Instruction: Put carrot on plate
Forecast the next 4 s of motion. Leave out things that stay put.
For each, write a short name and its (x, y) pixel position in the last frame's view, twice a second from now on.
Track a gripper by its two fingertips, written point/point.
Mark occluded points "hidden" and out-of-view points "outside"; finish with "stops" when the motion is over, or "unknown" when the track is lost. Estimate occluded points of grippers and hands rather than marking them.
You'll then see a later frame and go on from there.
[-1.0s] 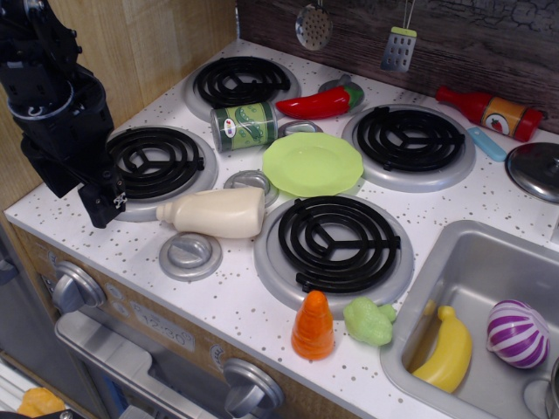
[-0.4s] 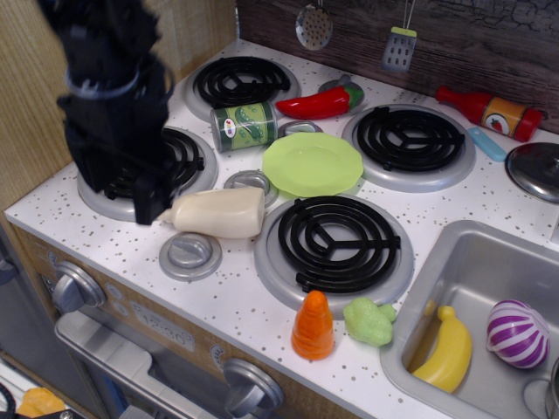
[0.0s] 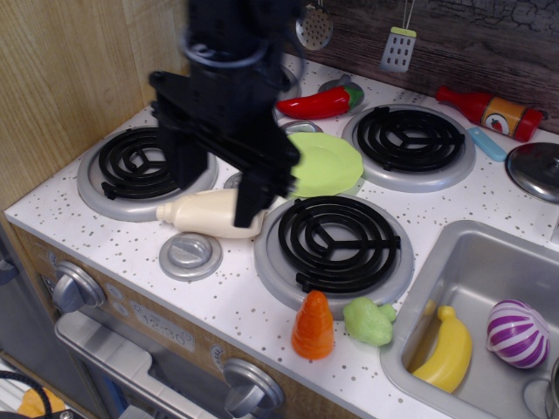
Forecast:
orange toy carrot: (313, 327) (313, 327) (313, 327) (313, 327) (319, 330) (304, 243) (300, 178) (311, 144) (316, 146)
black robot gripper: (184, 188)/(242, 226) (269, 239)/(337, 279) (285, 276)/(348, 316) (283, 304)/(342, 340) (299, 324)/(336, 345) (285, 233)/(323, 254) (282, 166)/(317, 187) (294, 136)/(324, 154) (300, 138)/(327, 156)

